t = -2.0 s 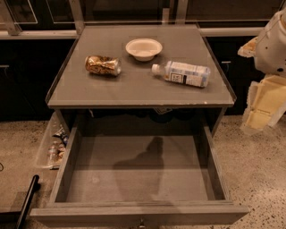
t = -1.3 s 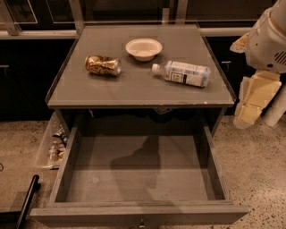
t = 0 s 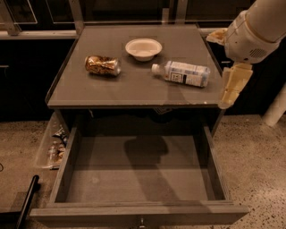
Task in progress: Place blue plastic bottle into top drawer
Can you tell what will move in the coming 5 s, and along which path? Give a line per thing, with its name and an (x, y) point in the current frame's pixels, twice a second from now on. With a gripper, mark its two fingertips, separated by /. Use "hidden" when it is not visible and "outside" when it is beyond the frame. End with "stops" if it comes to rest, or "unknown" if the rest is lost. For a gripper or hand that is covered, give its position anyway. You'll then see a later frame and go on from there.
robot gripper: (223, 107)/(207, 39) (216, 108)/(204, 43) (210, 104)/(200, 44) (204, 99)/(196, 45) (199, 96)/(195, 47) (194, 96)/(195, 49) (188, 98)/(193, 53) (185, 95)/(190, 59) (183, 93)/(188, 65) (182, 89)/(187, 65) (182, 86)/(187, 65)

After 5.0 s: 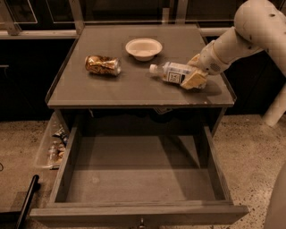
blue-labelled plastic bottle: (179, 75) (185, 78) (190, 81) (196, 99) (197, 127) (194, 137) (193, 136) (181, 140) (169, 146) (156, 150) (152, 152)
robot gripper: (182, 86)/(187, 65) (189, 92)/(193, 68) (197, 97)/(198, 72) (203, 116)/(205, 88) (205, 144)/(207, 116) (202, 153)/(203, 126) (201, 152)/(203, 125) (187, 155)/(191, 131) (173, 160)/(179, 138) (161, 163)/(165, 141) (157, 165)/(162, 143)

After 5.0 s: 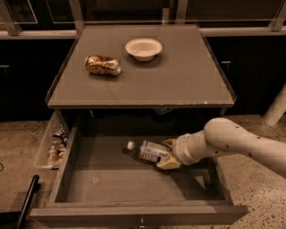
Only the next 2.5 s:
blue-labelled plastic bottle: (152, 152) (152, 153) (153, 156) (154, 161) stops
robot gripper: (157, 165)/(162, 143) (157, 166)/(162, 143) (158, 173)/(162, 146) (164, 181)/(170, 134) (172, 179)/(178, 122) (188, 171)/(193, 102)

